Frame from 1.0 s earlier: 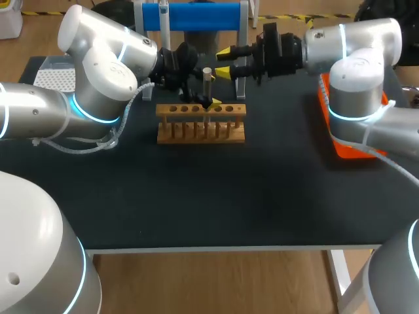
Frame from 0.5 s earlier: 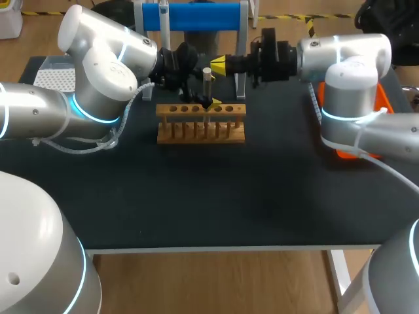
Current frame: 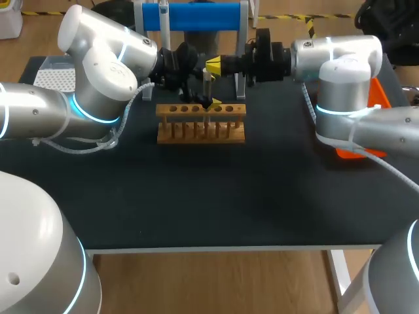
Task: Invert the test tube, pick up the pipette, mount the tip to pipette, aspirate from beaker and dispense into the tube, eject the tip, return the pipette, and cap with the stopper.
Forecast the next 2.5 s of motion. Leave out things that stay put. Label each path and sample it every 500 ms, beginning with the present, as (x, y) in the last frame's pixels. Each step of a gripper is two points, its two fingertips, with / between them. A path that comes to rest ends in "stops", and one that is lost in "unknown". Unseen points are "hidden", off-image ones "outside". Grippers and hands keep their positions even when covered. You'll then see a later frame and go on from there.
robot's right gripper: (204, 66)/(204, 66) (202, 66)/(202, 66) (201, 66)/(201, 66) (200, 67)/(200, 67) (200, 66)/(200, 66) (212, 58)/(212, 52)

